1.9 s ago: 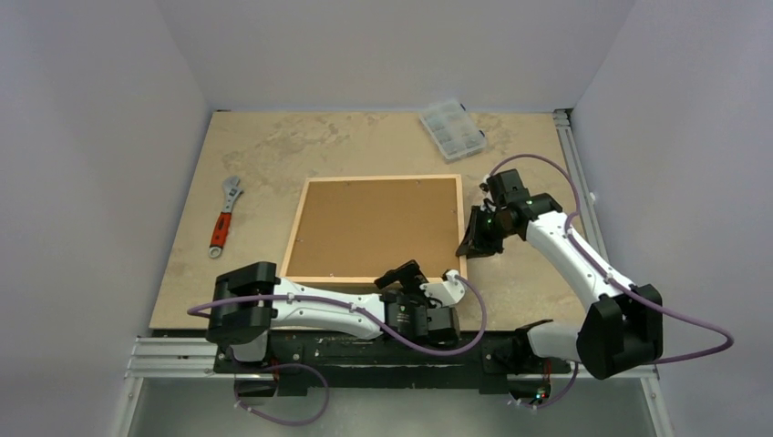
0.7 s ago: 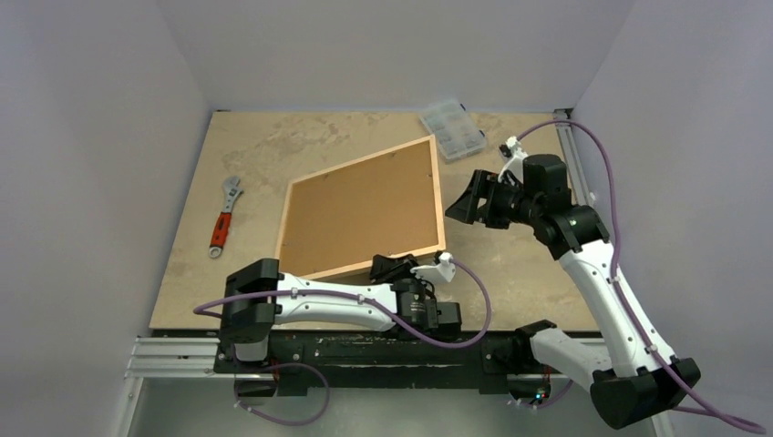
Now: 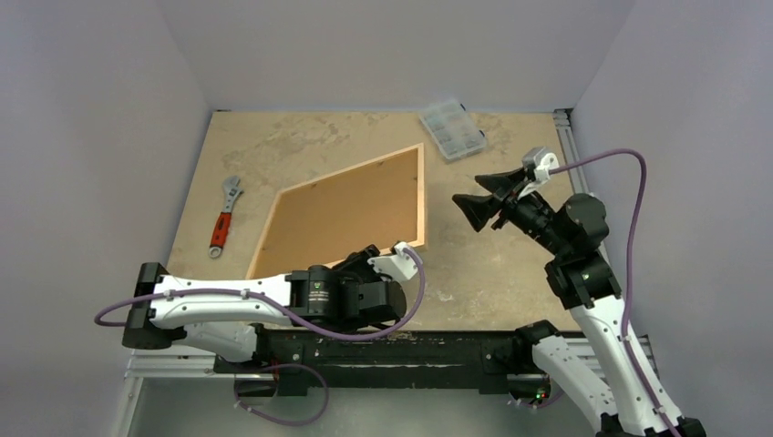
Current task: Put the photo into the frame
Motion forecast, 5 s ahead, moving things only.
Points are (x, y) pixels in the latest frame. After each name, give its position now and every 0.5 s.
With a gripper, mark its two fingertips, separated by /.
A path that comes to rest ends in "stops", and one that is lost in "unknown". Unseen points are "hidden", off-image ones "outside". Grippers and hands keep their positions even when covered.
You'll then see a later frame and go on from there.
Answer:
wooden picture frame: (342, 217) (343, 221) (344, 224) (345, 227) (343, 232) (341, 232) (337, 225) (337, 218) (352, 215) (364, 216) (370, 227)
robot's left gripper: (358, 257)/(363, 263) (358, 265)/(364, 272) (359, 268)/(364, 275) (360, 270)/(365, 278) (357, 264)/(362, 271) (352, 243)/(381, 274) (323, 223)/(355, 248) (330, 245)/(364, 264) (341, 257)/(376, 269) (347, 268)/(382, 277) (354, 273)/(388, 283)
robot's right gripper: (455, 194)/(473, 178) (444, 245)/(453, 200) (435, 258)/(438, 219) (411, 258)/(408, 230) (408, 246)/(408, 242) (411, 249)/(410, 243) (411, 230)/(412, 223) (408, 213)/(410, 207) (434, 214)/(437, 211) (446, 222)/(449, 223) (452, 233)/(473, 240)

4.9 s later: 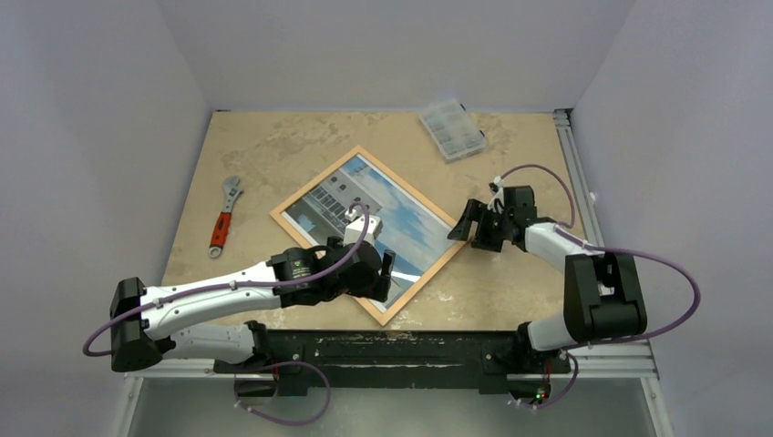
wooden picture frame: (370, 227) (370, 227) (370, 227) (368, 226) (372, 228) (386, 238) (393, 242) (394, 234) (396, 228) (400, 227) (407, 228)
robot's left gripper: (354, 273)/(388, 283) (353, 273)/(388, 282) (346, 267)/(382, 272) (343, 266)/(378, 272) (337, 271)/(372, 278) (332, 273)/(367, 278) (315, 271)/(348, 266) (311, 267)/(341, 260) (298, 270)/(327, 256) (306, 260)/(334, 247) (328, 252)/(357, 245)
robot's right gripper: (451, 236)/(471, 243) (457, 228)/(484, 235) (437, 252)/(464, 262) (427, 257)/(448, 262) (449, 240)/(451, 241) (463, 228)/(484, 232) (462, 259)/(478, 262) (465, 245)/(469, 245) (471, 229)/(483, 231) (459, 239)/(484, 245) (465, 246)/(490, 254)

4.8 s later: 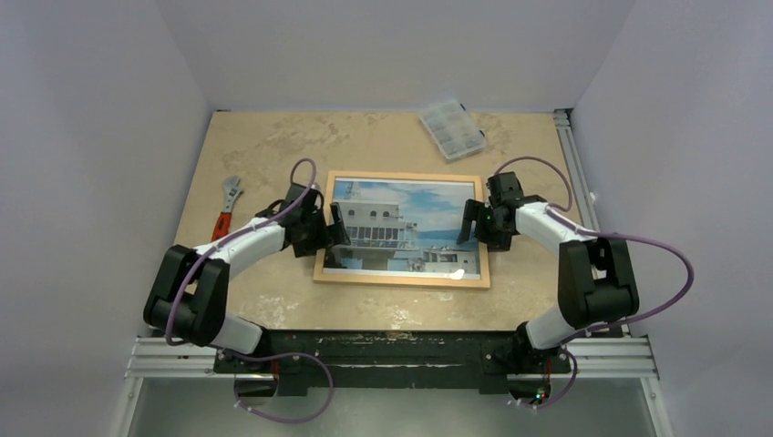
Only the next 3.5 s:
robot's left gripper: (321, 253)/(350, 244) (335, 252)/(364, 245) (335, 260)/(364, 252) (337, 243)/(364, 235) (279, 208)/(297, 194) (239, 215)/(270, 203) (242, 229)/(275, 220) (245, 210)/(278, 205)
robot's right gripper: (458, 242)/(483, 249) (471, 249)/(496, 258) (470, 236)/(498, 246) (472, 210)/(502, 220) (478, 197)/(508, 204) (491, 211)/(522, 219) (495, 214)/(528, 219) (494, 199)/(527, 204)

